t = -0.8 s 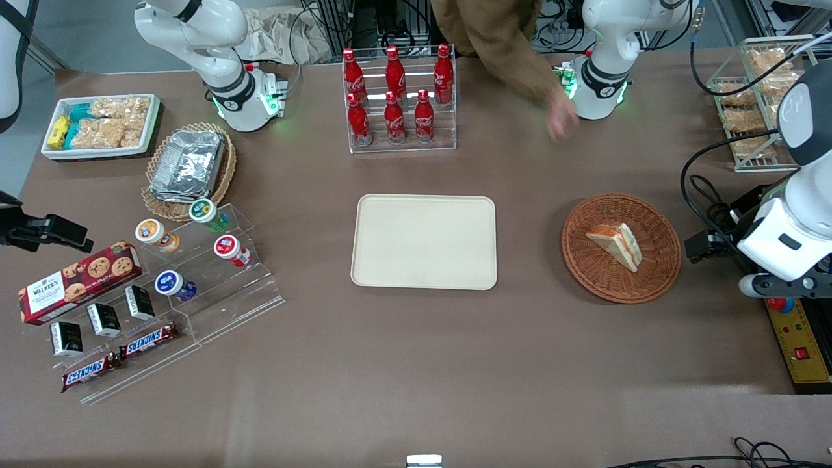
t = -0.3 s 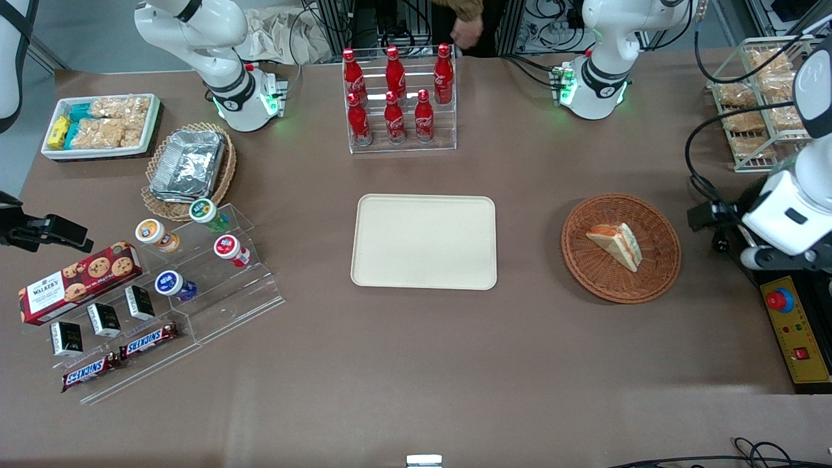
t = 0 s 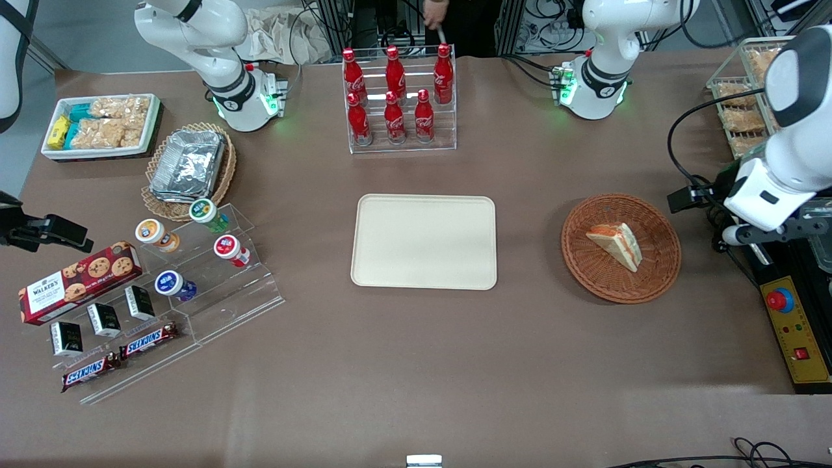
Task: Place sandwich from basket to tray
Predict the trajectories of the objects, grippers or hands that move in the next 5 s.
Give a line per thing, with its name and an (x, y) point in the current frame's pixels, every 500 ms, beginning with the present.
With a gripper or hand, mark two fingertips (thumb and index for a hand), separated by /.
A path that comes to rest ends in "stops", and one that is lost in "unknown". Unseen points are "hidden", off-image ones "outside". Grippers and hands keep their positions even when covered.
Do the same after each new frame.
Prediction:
triangular sandwich: (616, 244) (616, 244) (616, 244) (616, 244) (617, 244) (620, 242) (643, 238) (623, 242) (550, 247) (478, 253) (474, 260)
hand on the left: outside (352, 14)/(346, 21) (380, 23)/(375, 31) (397, 29)/(393, 38) outside (447, 5)/(442, 12) (407, 7)/(403, 14) outside outside (493, 1)/(491, 8) (480, 6)/(478, 17)
hand on the right: (441, 21)/(434, 29) outside outside outside (543, 6)/(549, 13) (536, 3)/(541, 8) (481, 3)/(486, 7) outside outside (504, 3)/(499, 9) (488, 8)/(486, 18)
gripper: (674, 210)/(721, 203) (648, 231)/(677, 207) (632, 250)/(652, 222) (621, 256)/(638, 228) (614, 249)/(629, 222) (618, 238)/(623, 229) (644, 226)/(650, 220) (618, 222)/(628, 218) (532, 224)/(539, 223) (473, 241)/(479, 241) (471, 250)/(483, 250)

